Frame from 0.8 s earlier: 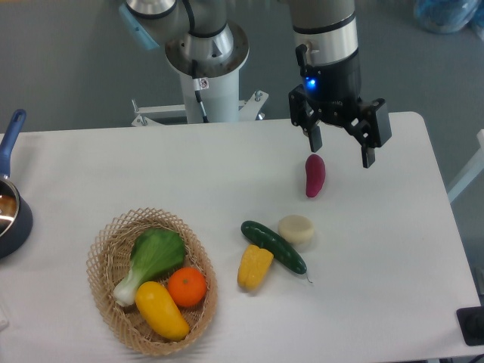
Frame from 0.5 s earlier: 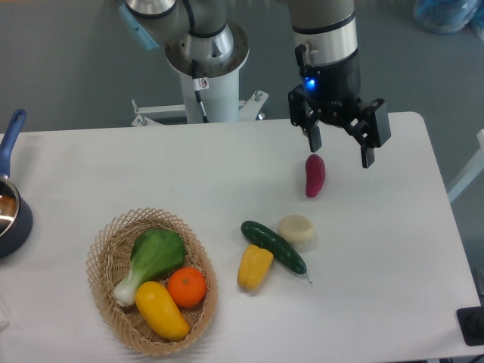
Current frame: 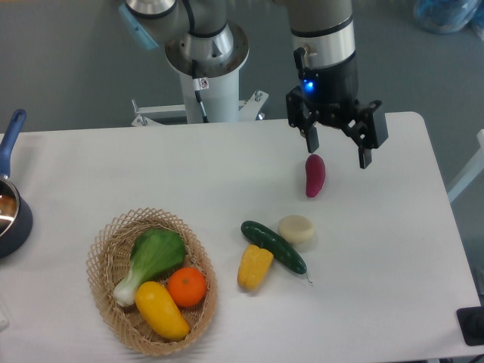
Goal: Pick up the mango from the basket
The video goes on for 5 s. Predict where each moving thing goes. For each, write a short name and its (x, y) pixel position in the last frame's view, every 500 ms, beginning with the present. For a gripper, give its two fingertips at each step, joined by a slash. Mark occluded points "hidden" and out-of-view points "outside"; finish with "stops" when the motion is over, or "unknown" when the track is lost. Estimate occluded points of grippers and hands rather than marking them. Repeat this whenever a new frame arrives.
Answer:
gripper: (375, 155)/(325, 143) (329, 182)/(277, 180) (267, 215)/(217, 223) (229, 247)/(180, 258) (214, 278)/(168, 289) (207, 296)/(162, 308) (206, 309)/(160, 321) (207, 312)/(163, 324) (204, 314)/(160, 326) (202, 314)/(159, 325) (198, 317)/(163, 326)

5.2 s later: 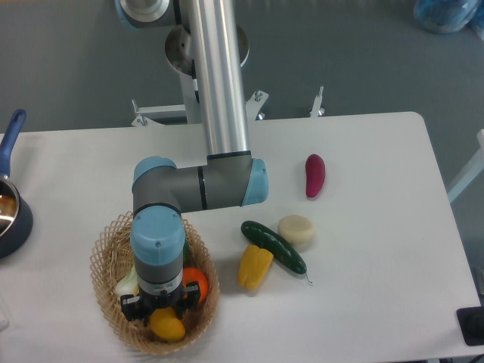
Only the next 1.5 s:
yellow mango: (162, 313) (165, 309) (192, 294) (238, 268)
gripper: (192, 319)/(167, 325) (186, 316)/(166, 320) (228, 296)/(204, 298) (266, 266)/(241, 266)

